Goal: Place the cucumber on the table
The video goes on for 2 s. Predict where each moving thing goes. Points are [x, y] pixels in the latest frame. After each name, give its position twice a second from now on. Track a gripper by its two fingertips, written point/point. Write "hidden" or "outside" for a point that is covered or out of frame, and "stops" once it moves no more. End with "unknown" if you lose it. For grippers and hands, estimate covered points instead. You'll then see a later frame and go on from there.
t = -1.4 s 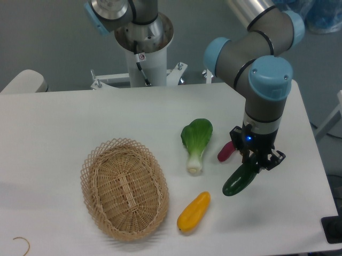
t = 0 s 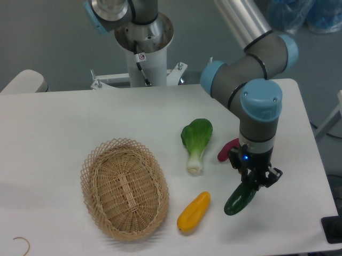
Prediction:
green cucumber: [242, 197] [246, 208] [249, 211] [250, 209] [251, 208]
black robot gripper: [244, 183]/[259, 189] [248, 196]/[263, 203] [251, 197]/[270, 208] [255, 188]/[280, 206] [257, 183]/[287, 205]

